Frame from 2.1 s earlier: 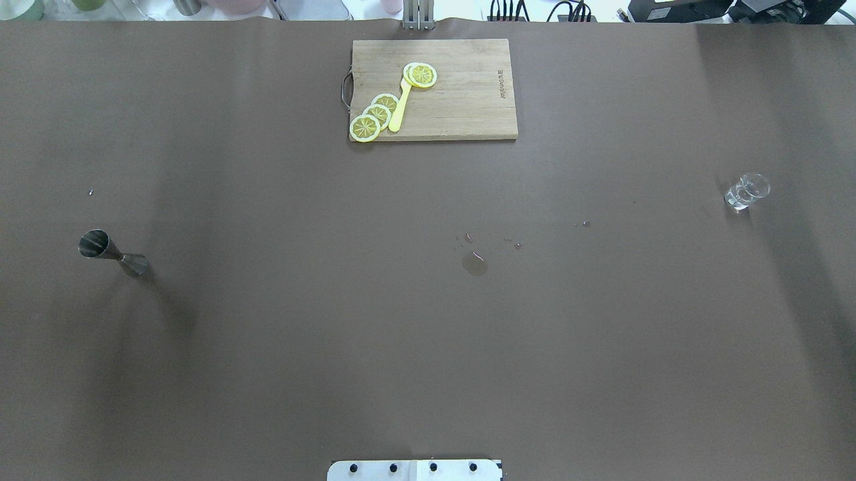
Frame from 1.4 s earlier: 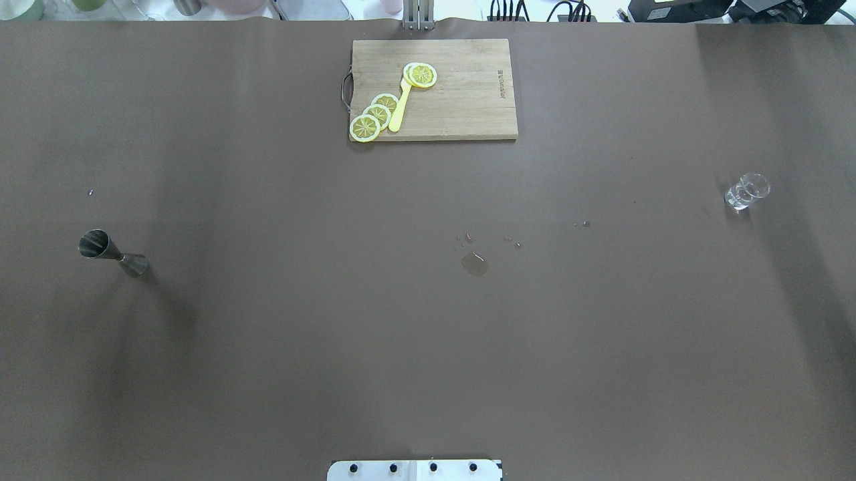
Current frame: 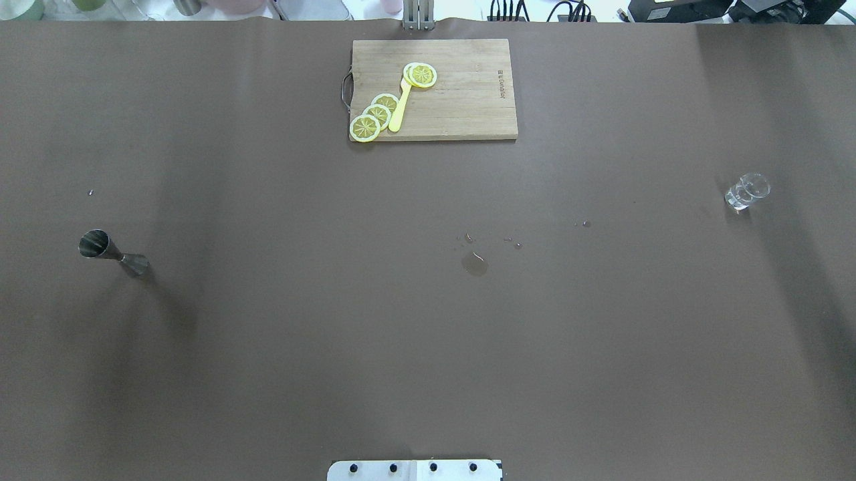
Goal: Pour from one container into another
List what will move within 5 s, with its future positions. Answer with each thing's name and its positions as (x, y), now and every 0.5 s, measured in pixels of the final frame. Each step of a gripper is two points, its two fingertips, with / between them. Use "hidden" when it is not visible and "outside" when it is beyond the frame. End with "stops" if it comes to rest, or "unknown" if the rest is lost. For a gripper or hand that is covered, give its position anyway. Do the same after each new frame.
robot's left gripper: outside outside outside outside outside outside outside outside outside/(29, 160) (0, 170)/(60, 174) (11, 175)/(71, 181)
robot's right gripper: outside outside outside outside outside outside outside (815, 222)/(835, 189) (765, 203)/(785, 171) (756, 204)/(776, 171) (757, 208)/(775, 175)

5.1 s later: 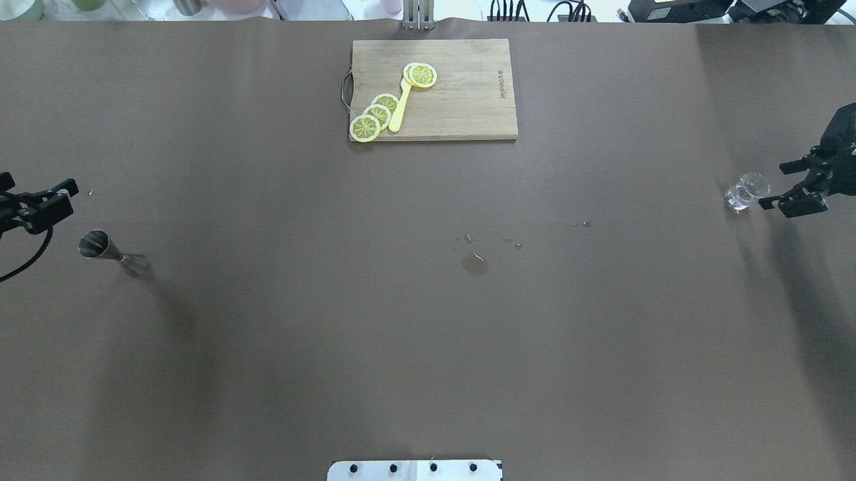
robot's left gripper: (14, 176)/(73, 183) (30, 191)/(86, 197) (53, 210)/(104, 215) (81, 221)/(130, 226) (94, 225)/(141, 229) (101, 230)/(148, 234) (103, 235)/(148, 239) (103, 238)/(147, 242) (101, 239)/(145, 242) (102, 240)/(144, 243) (119, 239)/(135, 240)
robot's right gripper: (756, 207)/(774, 174) (750, 207)/(768, 175) (741, 207)/(760, 176) (738, 206)/(758, 176) (727, 212)/(749, 183) (721, 210)/(743, 182) (721, 207)/(741, 181) (722, 204)/(739, 182) (724, 201)/(739, 181) (725, 198)/(738, 181) (723, 194)/(735, 176)

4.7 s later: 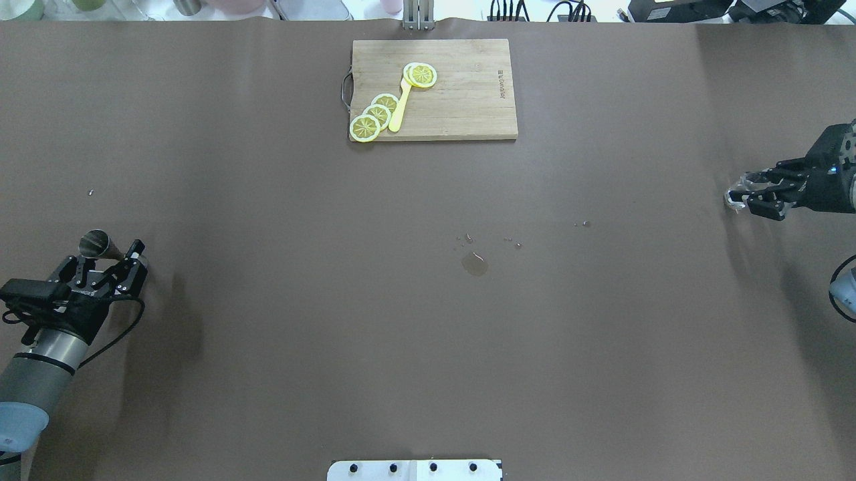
metal jigger: (114, 254) (112, 253) (111, 253) (109, 252) (99, 247) (86, 242) (94, 246) (110, 250) (136, 257) (189, 259) (252, 240)
small clear glass cup: (746, 191) (740, 182) (727, 157) (714, 137) (693, 127) (682, 122) (668, 122) (655, 125) (637, 132) (612, 144) (581, 155)
robot's left gripper: (105, 239)/(143, 243) (122, 239)/(133, 240) (122, 239)/(133, 240) (122, 239)/(133, 240) (114, 233)/(125, 234) (96, 226)/(108, 228) (120, 236)/(131, 238) (134, 237)/(145, 241) (158, 246)/(168, 252) (209, 255)/(218, 263) (276, 235)/(284, 245)
robot's right gripper: (725, 197)/(738, 181) (722, 192)/(734, 174) (702, 164)/(714, 147) (694, 145)/(706, 127) (671, 137)/(681, 117) (657, 132)/(666, 111) (645, 133)/(654, 112) (631, 138)/(641, 116) (616, 148)/(626, 126) (592, 159)/(602, 136) (561, 177)/(570, 149)

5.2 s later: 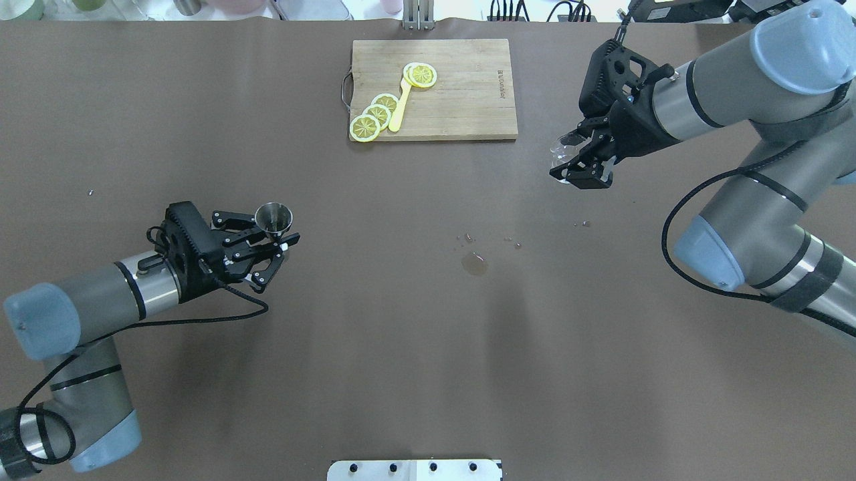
metal jigger: (278, 230) (311, 201) (371, 152) (406, 150) (439, 166) (464, 178) (483, 180) stops
small clear glass cup: (567, 160) (557, 167) (556, 174) (554, 171) (541, 163) (536, 161) (529, 162) (524, 164) (520, 165) (519, 168) (515, 172)
robot's left gripper: (298, 222)/(304, 232) (341, 180)/(345, 190) (373, 160)/(375, 170) (404, 157)/(405, 168) (440, 175)/(441, 186) (472, 188)/(473, 200) (485, 188)/(487, 199) stops
robot's right gripper: (548, 181)/(555, 153) (539, 193)/(544, 163) (540, 198)/(545, 168) (541, 196)/(546, 167) (528, 185)/(533, 155) (524, 183)/(529, 154) (516, 187)/(522, 158) (514, 190)/(519, 161) (510, 187)/(515, 158) (507, 187)/(512, 159) (504, 197)/(509, 168)

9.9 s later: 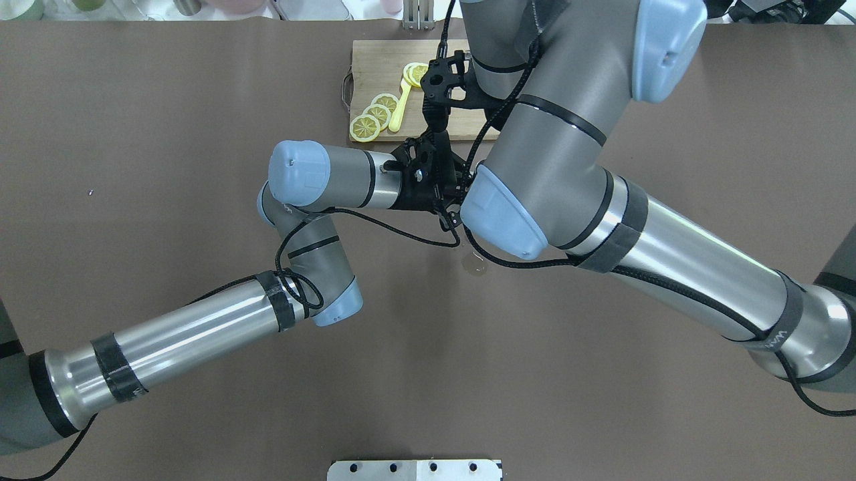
metal jigger: hidden hidden (468, 179) (425, 187) (382, 195) (312, 209) (238, 223) (163, 237) (135, 237) (115, 234) (102, 235)
small clear glass cup: hidden hidden (594, 158) (656, 171) (717, 184) (743, 193) (764, 201) (785, 210) (783, 211) (778, 210) (773, 211)
robot's left gripper: (487, 187)/(489, 198) (487, 186)/(489, 197) (480, 184)/(482, 195) (444, 192)/(446, 203) (392, 198)/(396, 209) (328, 205)/(333, 217) (241, 229)/(247, 241) (172, 220)/(182, 230) (138, 212)/(149, 219) (129, 215)/(142, 219) (117, 222)/(129, 225)
robot's right gripper: (522, 188)/(522, 158) (535, 175)/(536, 144) (585, 176)/(589, 145) (652, 184)/(659, 154) (698, 200)/(707, 173) (742, 210)/(750, 184) (765, 224)/(775, 201) (763, 223)/(773, 201) (757, 218)/(767, 196) stops

